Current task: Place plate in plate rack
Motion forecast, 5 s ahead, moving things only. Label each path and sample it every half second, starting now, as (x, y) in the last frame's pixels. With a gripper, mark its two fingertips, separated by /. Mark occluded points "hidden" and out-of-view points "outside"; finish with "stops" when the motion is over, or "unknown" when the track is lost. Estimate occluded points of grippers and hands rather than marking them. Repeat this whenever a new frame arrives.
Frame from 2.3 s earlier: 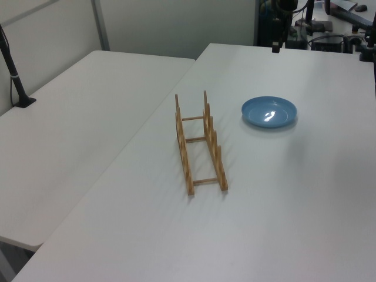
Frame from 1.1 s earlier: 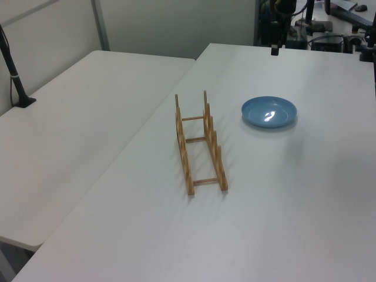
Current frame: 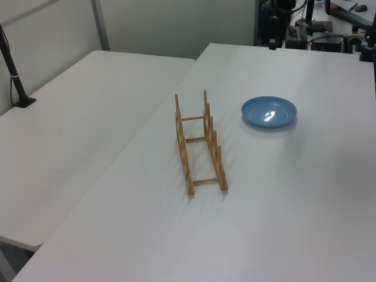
gripper: (281, 40)/(273, 50) (282, 48)/(276, 58) (276, 69)/(273, 77) (275, 84)/(273, 90) (274, 93)/(272, 97) (273, 91)/(271, 93) (273, 94)/(271, 96) (273, 98)/(272, 99) (272, 99)/(271, 100) (271, 99)/(271, 99) (273, 96)/(273, 96)

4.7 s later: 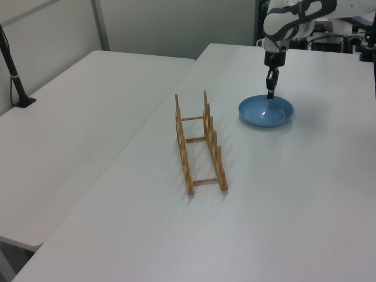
blue plate: (266, 110) (268, 106) (267, 93) (263, 79) (255, 63) (237, 42) (212, 35) (205, 36) (197, 38) (189, 41) (191, 45)
gripper: (271, 98)/(271, 98) (274, 93)/(273, 93) (273, 82)/(272, 82) (268, 67)/(267, 67) (260, 46)/(260, 46) (242, 25)/(242, 26) (221, 16)/(221, 17) (212, 11)/(212, 12) (206, 10)/(206, 11) (198, 9)/(198, 10) (199, 13)/(198, 14)

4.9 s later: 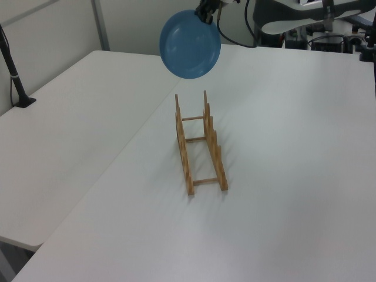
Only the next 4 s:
blue plate: (190, 44) (193, 53) (196, 63) (199, 71) (200, 81) (196, 92) (192, 96) stops
gripper: (198, 12)/(198, 14) (200, 21)/(200, 22) (201, 35)/(201, 36) (202, 39)/(202, 40) (203, 45)/(203, 46) (204, 36)/(202, 56) (209, 27)/(198, 52) (228, 41)/(212, 54) (255, 47)/(240, 56)

